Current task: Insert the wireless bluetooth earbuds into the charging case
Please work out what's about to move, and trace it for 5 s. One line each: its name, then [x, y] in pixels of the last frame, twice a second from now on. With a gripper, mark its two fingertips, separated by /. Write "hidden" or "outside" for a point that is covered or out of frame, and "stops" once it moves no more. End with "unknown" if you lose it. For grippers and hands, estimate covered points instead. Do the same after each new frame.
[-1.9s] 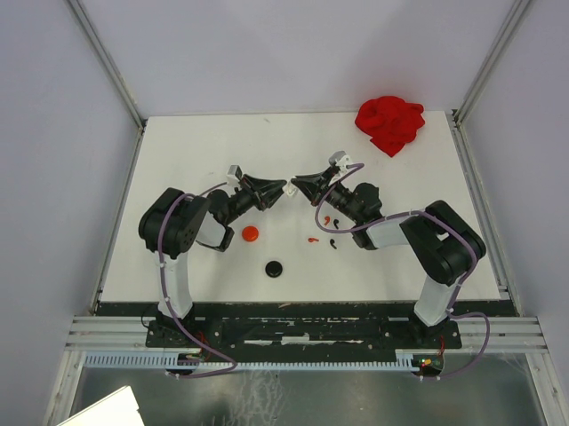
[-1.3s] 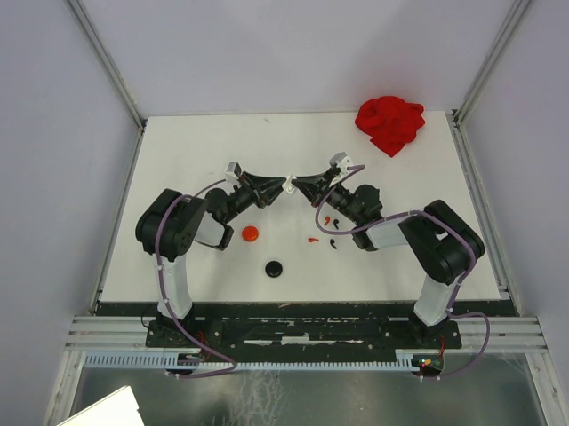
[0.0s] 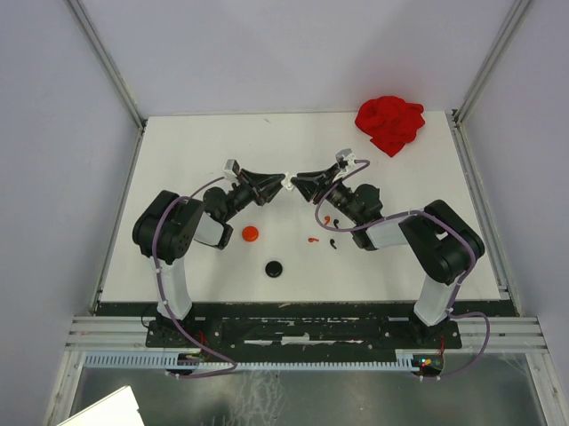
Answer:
white charging case: [288, 182] [290, 183] [288, 185] [285, 189] [286, 194] [287, 192] [287, 188] [291, 185] [290, 184] [287, 186] [283, 182]
robot's left gripper: [286, 179]/[285, 175] [286, 180]/[285, 177] [283, 182]/[282, 179] [282, 187]/[281, 183] [283, 191]/[283, 188] [284, 194]/[284, 190] [283, 186]/[283, 182] [285, 181]/[284, 176] [286, 182]/[285, 177] [282, 187]/[281, 183] [282, 191]/[280, 186]
robot's right gripper: [291, 180]/[296, 176] [299, 175]/[309, 169] [308, 175]/[326, 170] [297, 207]/[316, 199] [297, 205]/[315, 197] [303, 196]/[321, 190] [307, 206]/[328, 200] [296, 209]/[320, 198] [288, 198]/[312, 186] [292, 194]/[317, 183] [299, 188]/[325, 179]

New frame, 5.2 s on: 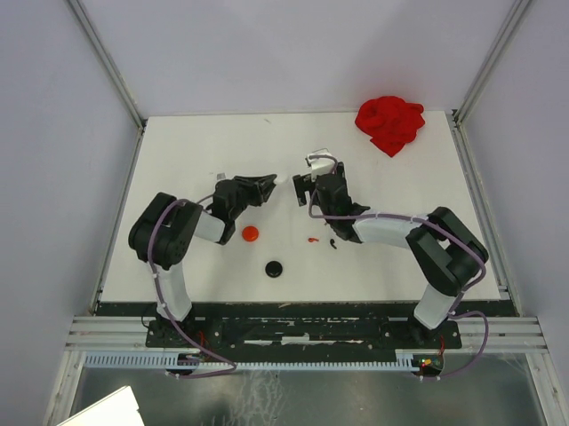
orange charging case: [251, 233] [251, 233] [251, 233] [251, 233] [251, 233] [251, 233] hidden hidden hidden [277, 210] [277, 210]
robot's left gripper: [276, 181]/[275, 176] [272, 177]/[273, 173] [270, 181]/[272, 178] [259, 186]/[266, 175] [225, 190]/[232, 178] [218, 205]/[225, 193] [214, 210]/[220, 198] [213, 211]/[219, 199] [220, 211]/[225, 201] [239, 208]/[244, 199] [266, 204]/[272, 197]
robot's right gripper: [301, 185]/[328, 177] [301, 208]/[326, 196] [294, 213]/[318, 201] [282, 225]/[304, 211] [258, 244]/[276, 226] [248, 248]/[264, 230] [246, 246]/[259, 228] [248, 241]/[257, 230] [256, 238]/[264, 227] [276, 216]/[285, 206] [275, 220]/[284, 209]

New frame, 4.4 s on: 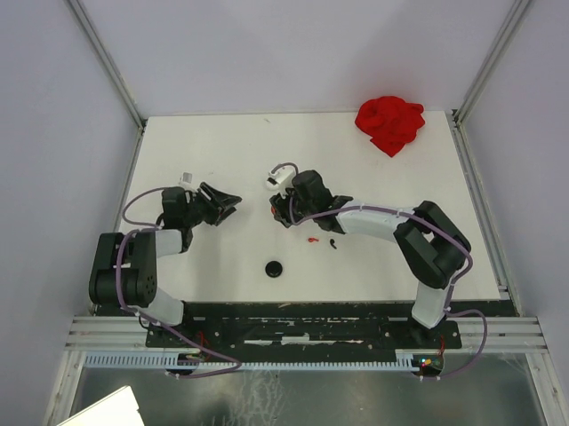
orange charging case: [276, 210] [277, 210] [278, 210] [279, 210] [280, 210] [280, 210] [281, 209] [283, 204] [289, 197] [290, 194] [270, 180]
robot's left gripper: [235, 208]/[240, 199] [265, 204]/[271, 197] [269, 204]/[275, 198] [273, 206]/[278, 201] [276, 208]/[281, 204] [276, 207]/[279, 205] [277, 207]/[279, 205] [277, 200]/[279, 198] [286, 193]/[287, 191] [287, 190]/[288, 187] [259, 175]/[260, 171]
robot's right gripper: [275, 217]/[285, 207] [275, 219]/[284, 209] [277, 220]/[285, 209] [279, 218]/[286, 208] [279, 218]/[287, 208] [279, 217]/[286, 207] [277, 218]/[290, 203] [292, 188]/[314, 176] [297, 194]/[320, 185] [297, 199]/[320, 191] [307, 217]/[325, 208]

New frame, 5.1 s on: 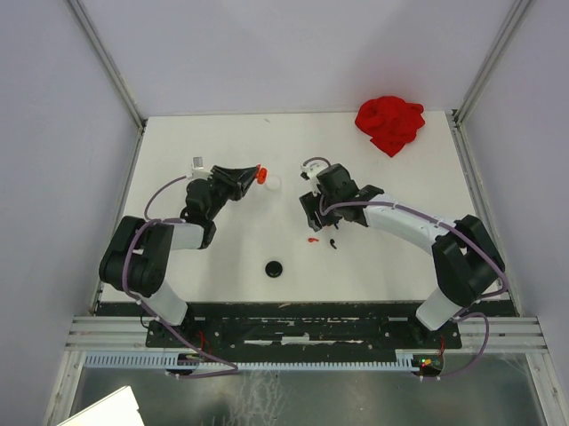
orange charging case: [261, 175] [259, 176] [257, 178] [257, 178] [257, 178] [256, 178] [256, 178] [257, 180] [275, 179] [284, 182] [287, 183]
robot's left gripper: [256, 172]/[257, 169] [255, 177]/[255, 173] [251, 176]/[251, 173] [251, 176]/[251, 173] [251, 177]/[251, 174] [251, 177]/[251, 173] [250, 176]/[250, 173] [250, 177]/[250, 174] [270, 177]/[269, 174] [283, 181]/[282, 178] [283, 180]/[282, 177]
robot's right gripper: [310, 224]/[325, 215] [309, 242]/[318, 233] [308, 241]/[316, 232] [310, 242]/[316, 234] [310, 241]/[315, 234] [309, 241]/[314, 235] [310, 240]/[313, 236] [306, 226]/[306, 226] [302, 172]/[302, 172] [294, 169]/[294, 169] [291, 174]/[291, 174]

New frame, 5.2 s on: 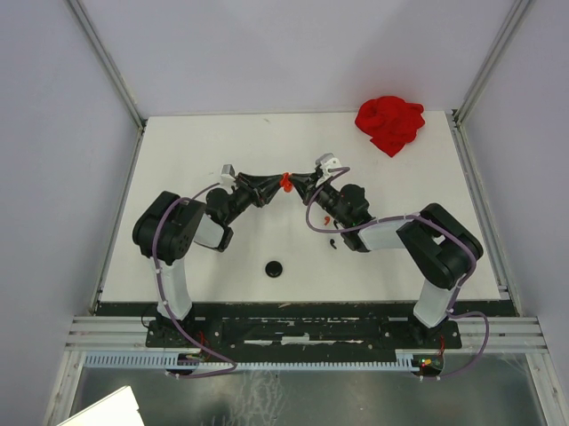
robot's right gripper: [290, 176]/[290, 176] [290, 178]/[290, 178] [288, 183]/[299, 174] [293, 156]/[311, 150] [289, 203]/[307, 195] [288, 194]/[306, 185] [289, 190]/[308, 181] [288, 188]/[307, 180] [286, 186]/[305, 177] [284, 183]/[303, 175] [285, 181]/[304, 173]

